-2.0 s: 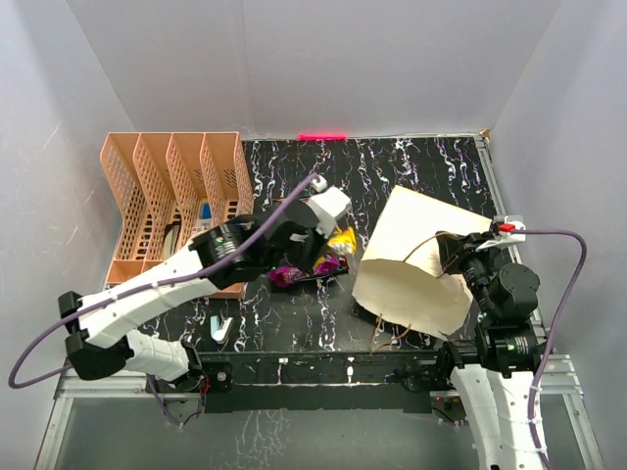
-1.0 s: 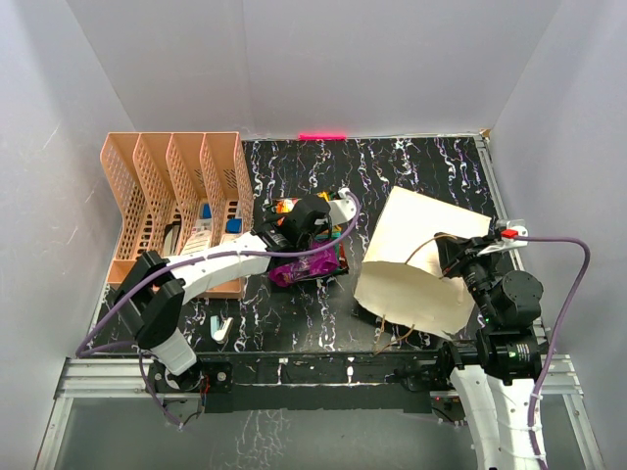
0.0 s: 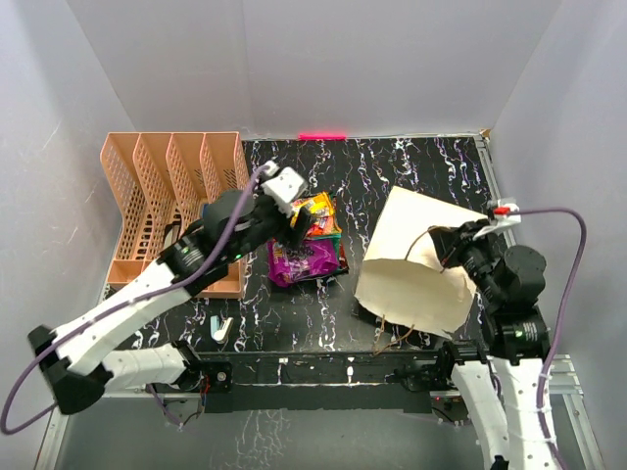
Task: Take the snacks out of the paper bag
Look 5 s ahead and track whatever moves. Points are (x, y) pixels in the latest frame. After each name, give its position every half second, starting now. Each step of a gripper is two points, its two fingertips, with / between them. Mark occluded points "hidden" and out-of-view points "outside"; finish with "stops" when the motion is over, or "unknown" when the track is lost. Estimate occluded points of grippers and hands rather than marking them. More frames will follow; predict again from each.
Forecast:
paper bag: (420, 260) (416, 259) (414, 260) (417, 260) (425, 258) (430, 260) (421, 266) (413, 272) (412, 270) (439, 251) (421, 273)
robot's left gripper: (298, 202)/(317, 219) (370, 298)/(375, 317) (409, 291)/(410, 296) (423, 268)/(422, 277) (425, 271)/(422, 285) (437, 253)/(435, 266) (404, 254)/(404, 269) (402, 268)/(402, 286) (406, 267)/(403, 284) (436, 250)/(436, 251) (416, 246)/(416, 246)
robot's right gripper: (431, 226)/(432, 226) (421, 220)/(421, 220) (418, 219)/(419, 219) (416, 219)/(417, 219) (414, 220)/(415, 219) (414, 221)/(415, 221) (394, 226)/(394, 225) (400, 244)/(401, 243) (400, 242)/(401, 241) (399, 242)/(400, 241) (406, 236)/(407, 235)

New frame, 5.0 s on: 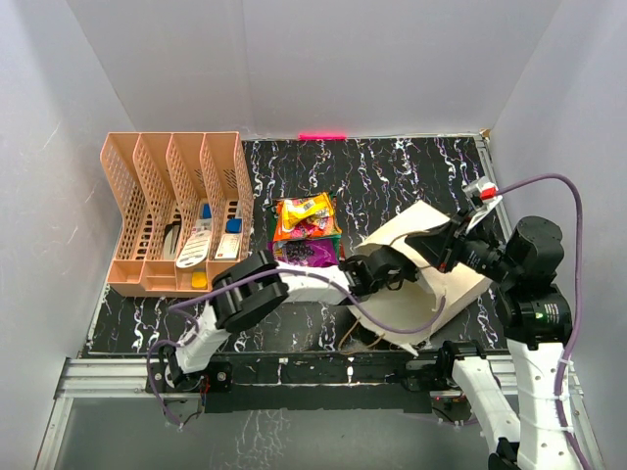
paper bag: (419, 274) (419, 280) (420, 284) (427, 275) (439, 259) (445, 259) (446, 259) (446, 259) (446, 259) (440, 259) (392, 225)
green snack packet: hidden hidden hidden (390, 294) hidden hidden (305, 198) (301, 200) (296, 203) hidden (292, 207)
robot's left gripper: (417, 246)/(417, 246) (394, 286)/(394, 286) (382, 272)/(382, 272) (364, 279)/(364, 279) (308, 205)/(308, 205) (303, 185)/(303, 185) (296, 196)/(296, 196) (297, 214)/(297, 214) (296, 208)/(301, 219) (292, 190)/(309, 210) (283, 190)/(306, 211)
robot's right gripper: (406, 237)/(406, 236) (413, 228)/(413, 228) (426, 231)/(426, 231) (452, 215)/(453, 215) (460, 214)/(460, 214) (457, 217)/(458, 216) (457, 217)/(458, 217) (455, 218)/(456, 218) (454, 220)/(454, 220) (444, 214)/(444, 214) (456, 136)/(456, 136)

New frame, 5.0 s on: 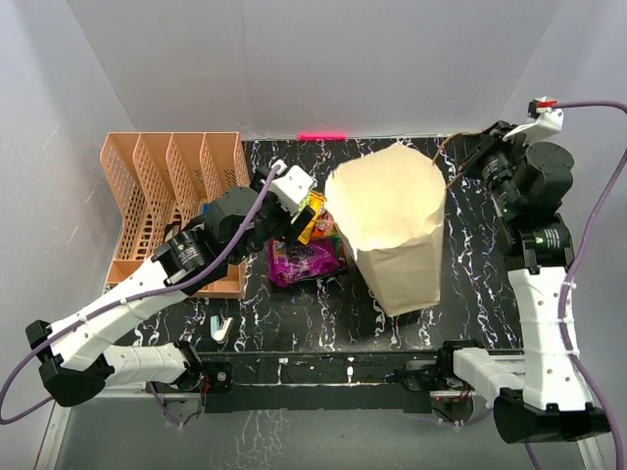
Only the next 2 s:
paper bag: (391, 225) (411, 228) (426, 231) (406, 230) (414, 231)
robot's left gripper: (283, 190)/(306, 211) (280, 193)/(303, 214) (276, 189)/(300, 210) (257, 162)/(296, 188) (153, 129)/(204, 147)
robot's right gripper: (456, 136)/(456, 136) (491, 186)/(492, 186) (496, 187)/(498, 188) (469, 168)/(507, 177) (448, 172)/(493, 159)

